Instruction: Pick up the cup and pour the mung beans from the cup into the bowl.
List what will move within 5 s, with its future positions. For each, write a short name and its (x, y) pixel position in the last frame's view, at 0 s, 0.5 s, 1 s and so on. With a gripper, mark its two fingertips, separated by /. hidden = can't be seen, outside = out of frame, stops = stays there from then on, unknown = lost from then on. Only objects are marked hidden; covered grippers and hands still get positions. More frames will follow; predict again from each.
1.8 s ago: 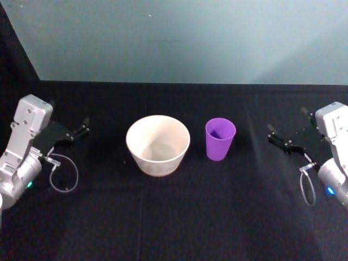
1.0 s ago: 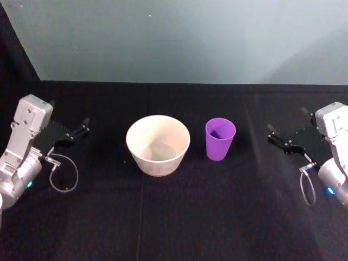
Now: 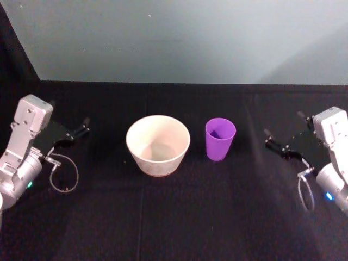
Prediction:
purple cup: (220, 138) (220, 138) (220, 138) (221, 138) (222, 137) (224, 132) (229, 119) (233, 109) stops
robot's right gripper: (266, 132)/(297, 115) (236, 153)/(265, 133) (214, 149)/(242, 132) (204, 141)/(231, 126) (201, 137)/(226, 124) (206, 130)/(225, 119) (213, 105)/(234, 94) stops

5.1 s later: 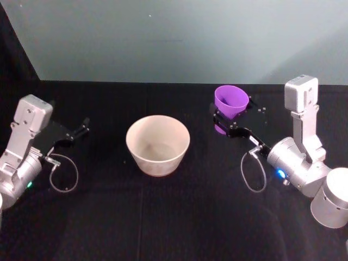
purple cup: (230, 109) (230, 109) (230, 109) (230, 109) (230, 109) (230, 109) (230, 109) (215, 106) (201, 104) (187, 106) (180, 109)
robot's right gripper: (213, 106)/(235, 95) (213, 106)/(235, 95) (213, 106)/(235, 95) (213, 106)/(235, 95) (213, 106)/(235, 95) (213, 106)/(235, 95) (213, 106)/(235, 95) (206, 105)/(228, 90) (188, 113)/(205, 90) (171, 118)/(180, 92) (170, 121)/(172, 95)

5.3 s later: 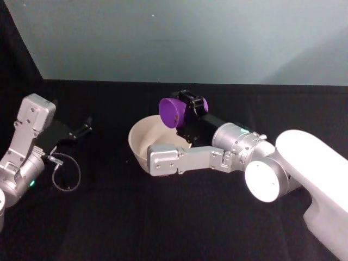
green mung beans: (182, 117) (177, 119) (172, 121) (172, 122) (171, 123) (170, 124) (169, 125) (169, 126) (167, 129) (164, 138) (161, 145)
robot's right gripper: (170, 121)/(169, 97) (169, 123)/(166, 100) (169, 123)/(164, 101) (170, 123)/(165, 102) (171, 124)/(165, 102) (170, 124)/(164, 103) (170, 124)/(164, 103) (170, 123)/(163, 102) (170, 123)/(163, 103) stops

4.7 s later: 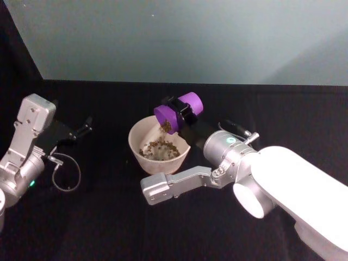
purple cup: (178, 113) (178, 111) (177, 110) (175, 108) (173, 107) (178, 99) (190, 89) (204, 80) (205, 78) (213, 91) (223, 116)
green mung beans: (162, 144) (161, 147) (160, 150) (160, 150) stops
robot's right gripper: (169, 123)/(161, 103) (169, 122)/(160, 103) (170, 119)/(159, 102) (169, 117)/(155, 103) (168, 116)/(152, 104) (170, 110)/(158, 95) (180, 90)/(191, 65) (194, 85)/(214, 64) (193, 85)/(212, 64) (199, 95)/(220, 75) (210, 118)/(232, 104)

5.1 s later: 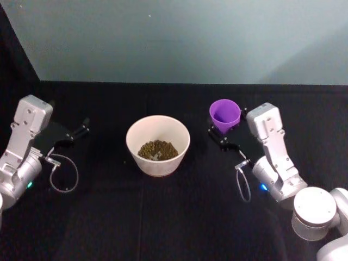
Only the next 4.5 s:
purple cup: (224, 120) (222, 129) (220, 135) (219, 138) stops
robot's right gripper: (210, 120)/(232, 107) (207, 127)/(228, 117) (205, 131)/(226, 120) (202, 129)/(231, 115) (210, 110)/(242, 96) (242, 100)/(275, 90) (250, 119)/(282, 109) stops

